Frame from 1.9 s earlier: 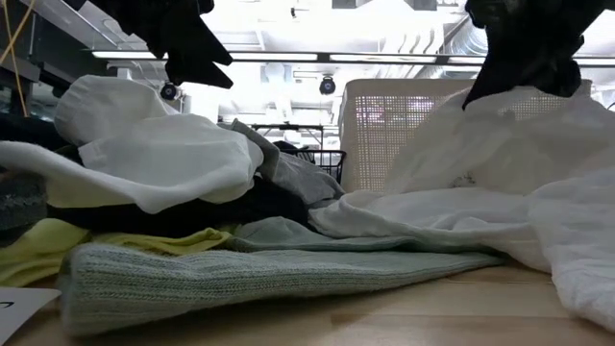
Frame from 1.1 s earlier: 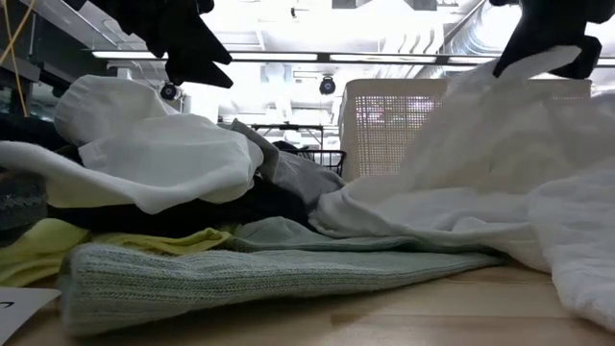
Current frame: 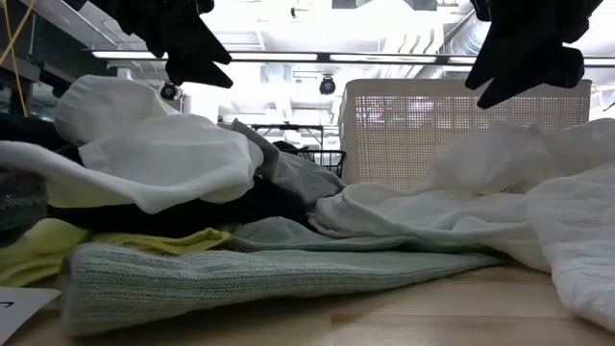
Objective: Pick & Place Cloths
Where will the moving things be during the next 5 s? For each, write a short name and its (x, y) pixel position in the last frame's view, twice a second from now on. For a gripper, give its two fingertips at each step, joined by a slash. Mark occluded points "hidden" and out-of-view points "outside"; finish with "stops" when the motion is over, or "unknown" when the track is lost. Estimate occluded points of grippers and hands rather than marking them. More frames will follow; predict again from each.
small white sock: (476, 161) (471, 161) (471, 161) (469, 166) (464, 169) (429, 148) (372, 105) (341, 80) (310, 55) (304, 52) (302, 53)
robot's left gripper: (232, 83)/(230, 59) (231, 85)/(229, 61) (230, 86)/(228, 62) (228, 89)/(225, 66) (228, 88)/(225, 66) (233, 80)/(229, 54) (247, 55)/(241, 23) outside outside outside outside
robot's right gripper: (469, 88)/(480, 105) (475, 119)/(480, 127) (472, 128)/(475, 128) (463, 163)/(467, 161) (461, 167)/(463, 167) (418, 132)/(418, 133) (386, 33)/(386, 33) outside outside outside outside

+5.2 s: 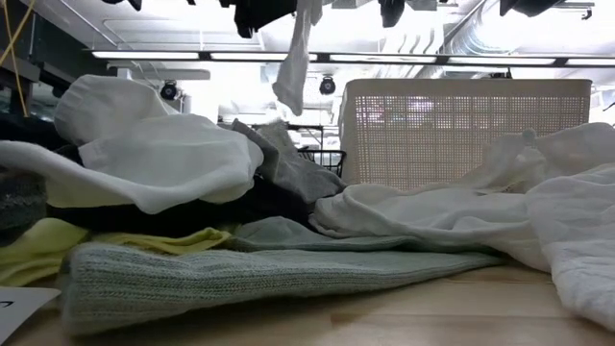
small white sock: (298, 52) (305, 48) (307, 51) (298, 53) (261, 49) (204, 63) (181, 104) hidden hidden hidden hidden
robot's left gripper: outside outside outside outside (274, 4)/(274, 3) (219, 41)/(219, 41) (188, 95)/(189, 95) (181, 143)/(181, 143) (174, 169)/(174, 170) (174, 179)/(174, 179) (166, 183)/(166, 183)
robot's right gripper: outside outside outside outside outside/(364, 15) outside/(367, 20) (363, 2)/(367, 23) (365, 9)/(368, 29) (367, 19)/(371, 40) (368, 21)/(372, 43) (367, 30)/(374, 49)

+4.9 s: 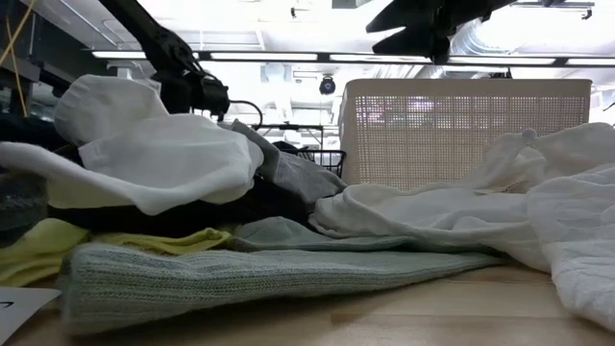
robot's left gripper: (167, 181)/(167, 181) (167, 184)/(167, 184) (171, 171)/(169, 178) (185, 134)/(190, 137) (208, 93)/(211, 92) (224, 70)/(225, 66) (226, 55)/(224, 49) (224, 54)/(222, 47) (222, 55)/(219, 47) stops
robot's right gripper: (367, 30)/(374, 49) (367, 31)/(374, 50) (369, 35)/(375, 53) (381, 39)/(387, 57) (442, 22)/(441, 57) (550, 29)/(551, 79) (613, 120)/outside (576, 163)/(600, 171) (531, 194)/(568, 197) (528, 235)/(562, 231) (548, 237)/(552, 237)

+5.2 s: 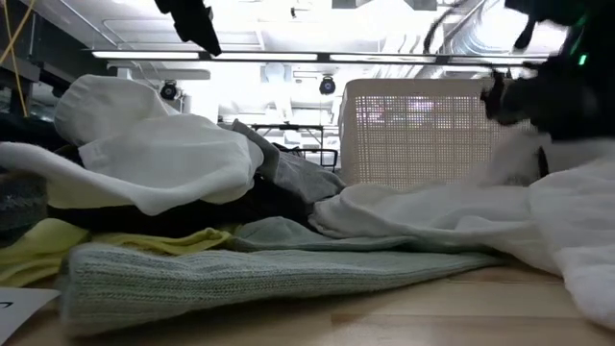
large white garment: (511, 214) (502, 160) (476, 101) (504, 38) (490, 21) (511, 14) (515, 14) (509, 17) (466, 21) (430, 69) (443, 111)
robot's left gripper: (218, 54)/(215, 44) (217, 52)/(215, 41) (226, 44)/(224, 32) (226, 44)/(224, 32) (230, 42)/(228, 30) stops
robot's right gripper: (548, 214)/(550, 215) (492, 77)/(493, 80) outside outside outside outside outside outside outside outside (430, 49)/(431, 49)

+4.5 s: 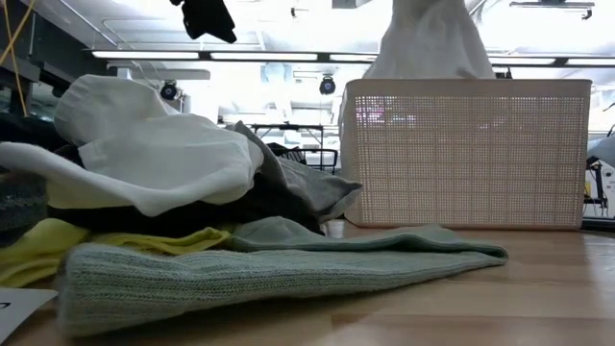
large white garment: (430, 69) (443, 111) (456, 154) (461, 163) (465, 173) stops
robot's left gripper: (233, 40)/(231, 28) (233, 40)/(231, 28) (232, 41)/(230, 29) (225, 46)/(223, 34) (220, 57)/(218, 45) stops
robot's right gripper: outside (430, 49)/(431, 49) (431, 91)/(433, 91) (443, 121)/(445, 120) (428, 127)/(441, 126) (426, 103)/(449, 106) (425, 54)/(443, 67) (439, 45)/(450, 60) (457, 17)/(462, 48) (483, 65)/(480, 92) (497, 177)/(468, 174)

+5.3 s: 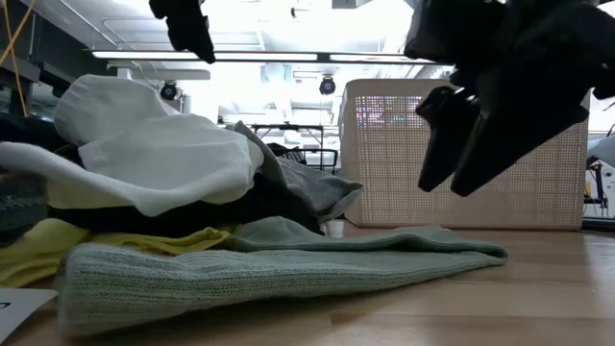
green ribbed sock: (269, 269) (269, 269) (296, 267) (324, 229) (349, 166) (337, 127) (316, 94) (310, 86) (314, 95) (307, 82) (314, 78)
robot's left gripper: (212, 61)/(210, 50) (211, 61)/(209, 50) (211, 61)/(209, 50) (217, 58)/(216, 47) (222, 55)/(221, 43) (248, 24)/(245, 8) (278, 15)/outside (297, 34)/(290, 5) (303, 30)/(298, 1) (319, 42)/(315, 18) (327, 40)/(326, 18)
robot's right gripper: (454, 190)/(424, 187) (454, 234)/(418, 227) (452, 257)/(431, 251) (461, 228)/(460, 228) (418, 103)/(418, 103) (364, 25)/(364, 25) (340, 11)/(340, 11) (343, 28)/(343, 28) (346, 38)/(346, 38) (330, 14)/(330, 14) (327, 9)/(327, 9)

